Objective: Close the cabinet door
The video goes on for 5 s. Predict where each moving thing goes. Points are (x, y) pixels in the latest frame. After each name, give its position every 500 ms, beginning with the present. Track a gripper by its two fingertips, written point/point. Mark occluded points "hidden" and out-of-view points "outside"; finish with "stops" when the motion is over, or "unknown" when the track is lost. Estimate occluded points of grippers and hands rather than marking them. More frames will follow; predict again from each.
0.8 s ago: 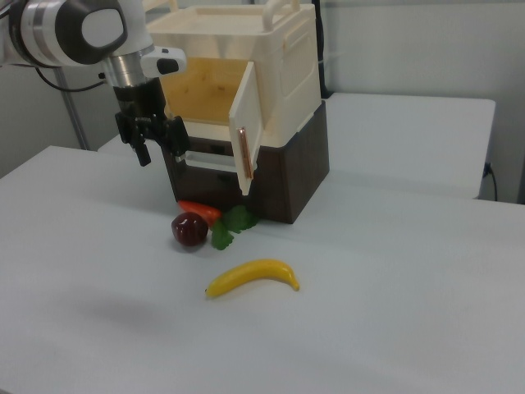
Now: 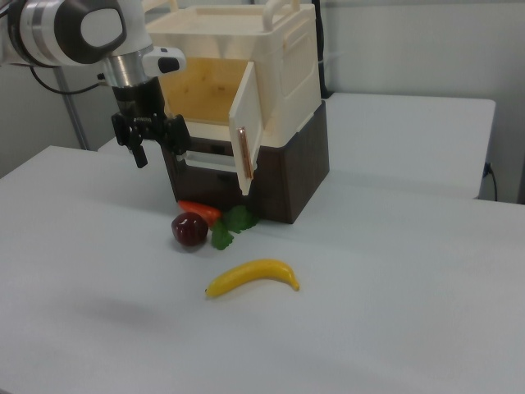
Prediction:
cream cabinet door with copper handle: (247, 125) (247, 125) (247, 125) (247, 125) (247, 125) (247, 125) (247, 125) (247, 125) (212, 122) (207, 105) (206, 95)
gripper: (181, 171)/(145, 166) (178, 174)/(149, 171) (164, 176)/(163, 176) (165, 167)/(164, 167) (178, 110)/(178, 110) (239, 68)/(239, 68) (297, 103)/(296, 103) (298, 133)/(298, 133) (247, 135)/(246, 135) (201, 113)/(201, 112) (199, 88)/(199, 88)

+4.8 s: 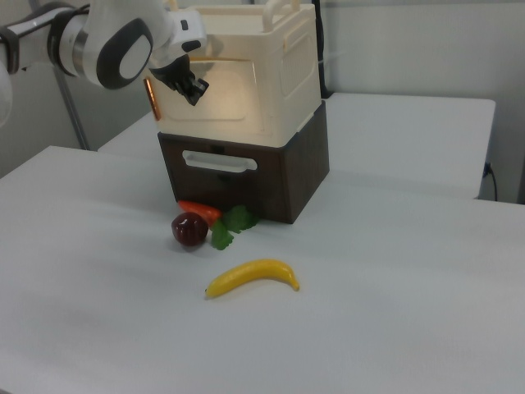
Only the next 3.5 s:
gripper: (195, 101)/(195, 101) (202, 82)/(202, 82) (206, 77)/(205, 76) (205, 87)/(204, 87) (181, 134)/(181, 134) (155, 171)/(155, 171) (154, 174)/(150, 174) (170, 171)/(139, 169)

